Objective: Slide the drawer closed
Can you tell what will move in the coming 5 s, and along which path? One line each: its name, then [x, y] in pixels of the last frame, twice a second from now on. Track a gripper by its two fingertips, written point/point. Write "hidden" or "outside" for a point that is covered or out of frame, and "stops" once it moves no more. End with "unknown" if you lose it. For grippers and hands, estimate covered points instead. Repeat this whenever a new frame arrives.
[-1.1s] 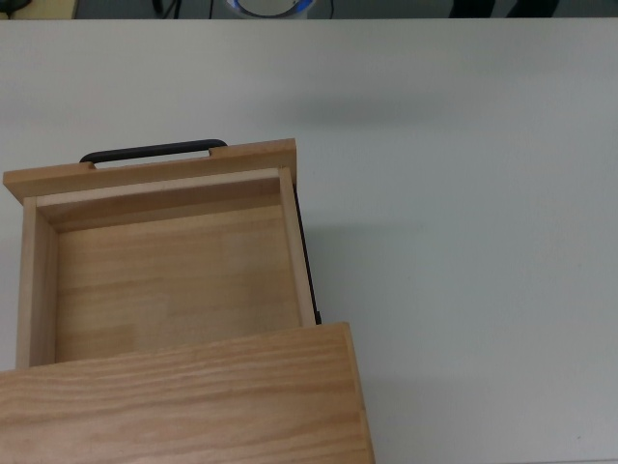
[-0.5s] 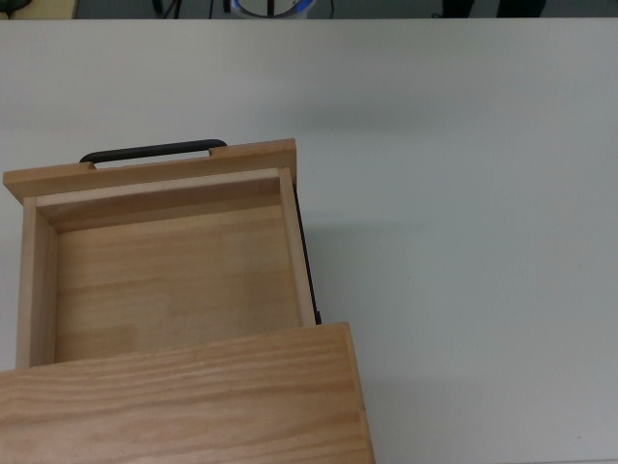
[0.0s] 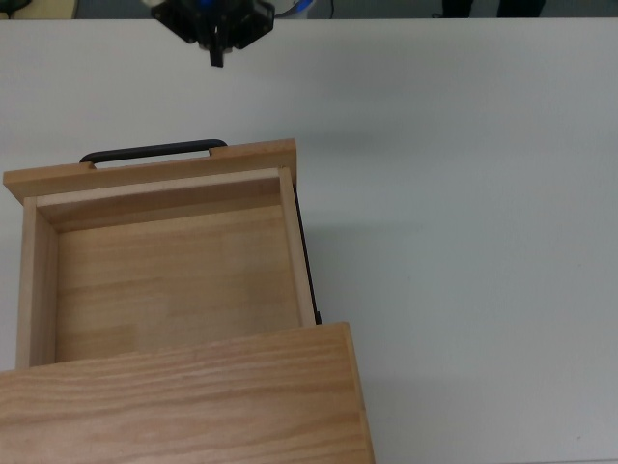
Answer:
wooden drawer with black handle: [164, 259] [164, 260] [165, 281] [169, 337] [175, 412] [176, 436] [178, 454] stops
gripper: [218, 62]/[219, 62] [206, 119]/[206, 119] [205, 154]/[206, 154] [208, 214]/[208, 214] [209, 288]/[210, 288] [208, 323]/[209, 323] [211, 344]/[212, 344] [214, 345]/[215, 345] [235, 337]/[235, 337] [257, 232]/[258, 232] [246, 95]/[252, 95]

